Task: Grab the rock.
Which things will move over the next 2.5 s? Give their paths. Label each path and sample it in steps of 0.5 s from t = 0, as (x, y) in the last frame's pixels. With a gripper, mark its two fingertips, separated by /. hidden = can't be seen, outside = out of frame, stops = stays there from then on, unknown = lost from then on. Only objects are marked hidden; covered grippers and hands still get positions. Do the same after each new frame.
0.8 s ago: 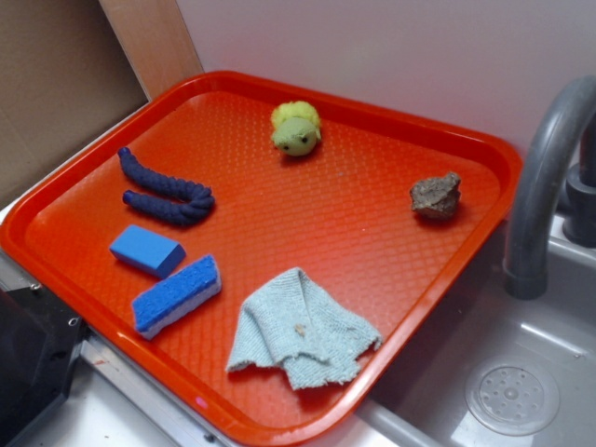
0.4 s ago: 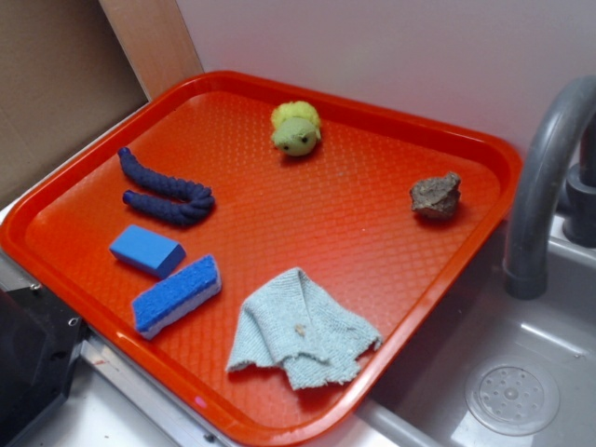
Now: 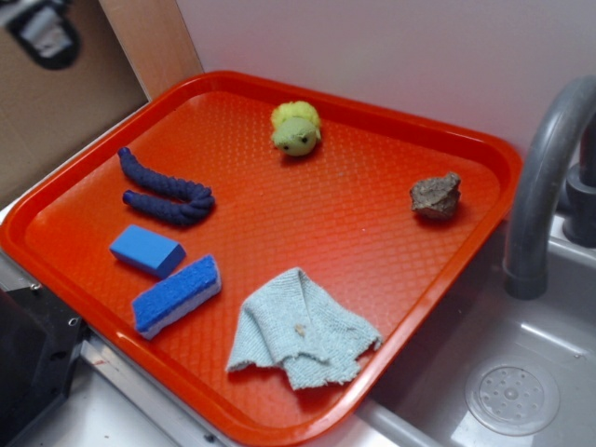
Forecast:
brown rock: (435, 197) (435, 197) (435, 197) (434, 195) (432, 190) (369, 179)
black robot gripper: (0, 7)/(59, 62) (191, 65)/(262, 123) (344, 129)/(416, 186) (401, 182)/(456, 230) (413, 182)/(461, 225) (358, 169)/(404, 216)

